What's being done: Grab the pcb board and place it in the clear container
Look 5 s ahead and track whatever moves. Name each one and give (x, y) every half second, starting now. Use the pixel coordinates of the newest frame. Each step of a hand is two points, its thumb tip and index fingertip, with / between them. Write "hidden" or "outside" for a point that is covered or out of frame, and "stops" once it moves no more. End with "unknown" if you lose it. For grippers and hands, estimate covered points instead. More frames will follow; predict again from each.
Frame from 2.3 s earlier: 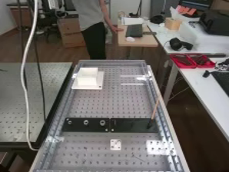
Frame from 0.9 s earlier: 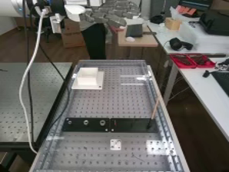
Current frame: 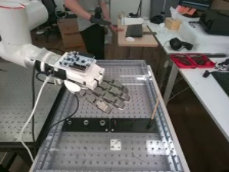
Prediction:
five-fingered robot hand: (106, 88)/(127, 92) (110, 96)/(125, 95) (114, 104)/(123, 100) (114, 109)/(122, 106) (114, 115)/(121, 112) (114, 117)/(121, 115) (115, 118)/(121, 115) (115, 119)/(121, 115) (115, 120)/(121, 117) (115, 121)/(121, 118) (116, 117)/(121, 115)
human hand in black glove on the left: (107, 22)/(111, 24) (109, 27)/(113, 28) (111, 31)/(115, 32) (112, 34)/(116, 35) (111, 35)/(114, 36) stops

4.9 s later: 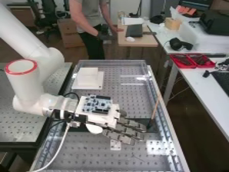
five-fingered robot hand: (116, 121)/(121, 119) (117, 101)/(123, 98) (118, 80)/(125, 78) (120, 60)/(126, 57) (124, 56)/(130, 53) (129, 66)/(134, 64) (130, 71)/(137, 70) (130, 71)/(142, 66) (124, 49)/(143, 44) (116, 21)/(141, 16) (113, 20)/(137, 14)
human hand in black glove on the left: (111, 37)/(114, 38) (112, 30)/(116, 30) (114, 22)/(117, 22) (115, 15)/(118, 14) (116, 19)/(119, 18) (117, 24)/(121, 24) (117, 24)/(121, 25) (116, 20)/(121, 20) outside outside outside

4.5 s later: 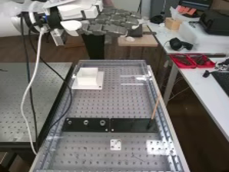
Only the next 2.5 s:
five-fingered robot hand: (116, 21)/(141, 16) (113, 20)/(137, 14) (110, 18)/(133, 13) (108, 16)/(130, 11) stops

